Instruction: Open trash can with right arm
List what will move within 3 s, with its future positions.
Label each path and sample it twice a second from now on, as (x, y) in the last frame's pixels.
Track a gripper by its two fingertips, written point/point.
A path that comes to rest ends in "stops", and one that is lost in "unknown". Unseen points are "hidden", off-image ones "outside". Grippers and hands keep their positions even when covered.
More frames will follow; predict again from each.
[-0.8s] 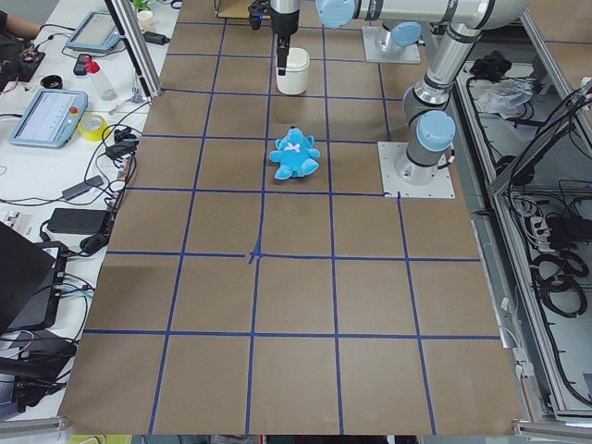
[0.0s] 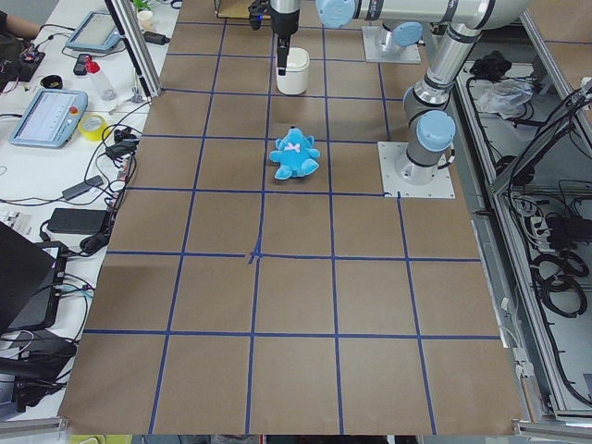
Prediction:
right gripper: (285, 24)/(285, 22) (288, 34)/(288, 32) (292, 43)/(292, 41) (295, 51)/(295, 49) (295, 50)/(295, 49) (290, 34)/(290, 32) (286, 27)/(286, 25)

